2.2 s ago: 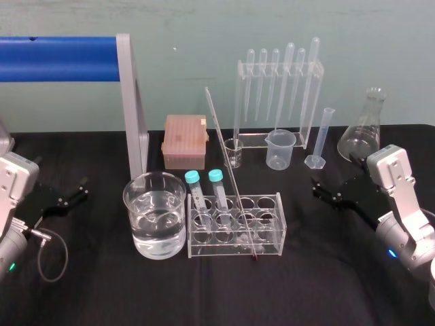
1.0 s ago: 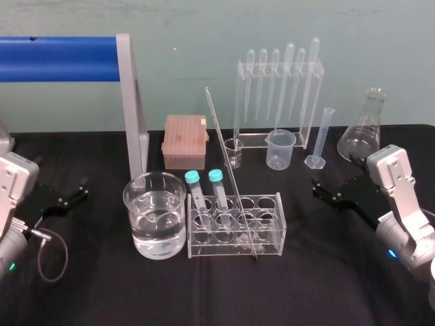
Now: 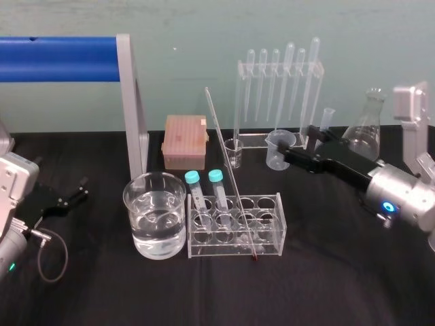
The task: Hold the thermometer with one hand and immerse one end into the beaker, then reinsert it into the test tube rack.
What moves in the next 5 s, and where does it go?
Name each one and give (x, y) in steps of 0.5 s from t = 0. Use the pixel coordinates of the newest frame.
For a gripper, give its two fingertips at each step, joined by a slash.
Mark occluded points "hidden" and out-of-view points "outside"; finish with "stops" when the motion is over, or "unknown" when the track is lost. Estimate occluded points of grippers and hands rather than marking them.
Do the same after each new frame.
glass thermometer with red tip: (231, 174) (231, 174) (231, 174) (231, 174) (231, 174) (229, 174) (228, 174) (228, 170) (228, 158) (228, 142) (228, 103)
robot's right gripper: (279, 141)/(308, 128) (226, 136)/(248, 117) (203, 134)/(223, 118) (198, 143)/(216, 126) (198, 143)/(217, 126) (200, 139)/(213, 128) (207, 135)/(211, 132) (209, 134)/(211, 133) (207, 128)/(208, 127) (214, 100)/(216, 98) (221, 64)/(222, 63)

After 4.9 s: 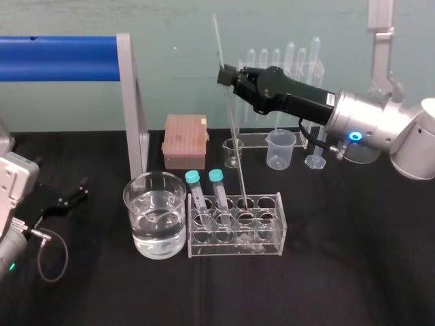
glass thermometer with red tip: (230, 113) (220, 64) (189, 77) (157, 90) (146, 111) (147, 137) (148, 145) (148, 149) (148, 151) stops
robot's right gripper: (219, 71)/(220, 70) (211, 25)/(212, 22) (151, 20)/(152, 17) (139, 54)/(139, 51) (134, 88)/(134, 85) (134, 108)/(134, 106) (132, 112)/(133, 110) (131, 117)/(131, 115) (131, 118)/(132, 116) stops

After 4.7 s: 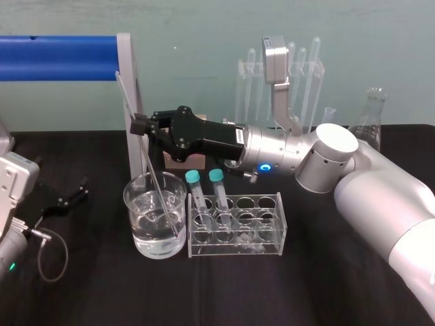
glass thermometer with red tip: (147, 154) (147, 155) (148, 155) (148, 155) (147, 157) (146, 158) (146, 160) (146, 160) (146, 161) (146, 141) (164, 76)
robot's right gripper: (130, 122)/(131, 119) (131, 122)/(132, 119) (132, 121)/(133, 119) (132, 122)/(133, 120) (131, 123)/(131, 121) (131, 126)/(131, 124) (130, 127)/(131, 124) (130, 127)/(131, 125) (130, 128)/(131, 126) (130, 126)/(131, 123) (154, 19)/(154, 17)

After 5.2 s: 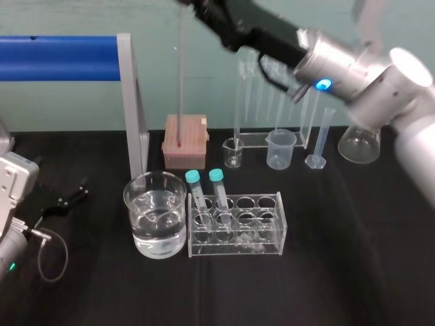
glass thermometer with red tip: (181, 43) (232, 72) (239, 119) (238, 134) (237, 149) (234, 156) (231, 163) (228, 164) (220, 171) stops
robot's right gripper: outside (227, 25)/(228, 22) (232, 84)/(233, 82) (231, 98)/(232, 96) (228, 114)/(229, 112) (220, 129)/(221, 127) (218, 132)/(219, 130) (214, 134)/(219, 124) (209, 140)/(222, 118) (273, 116)/(303, 97) (294, 161)/(327, 147)

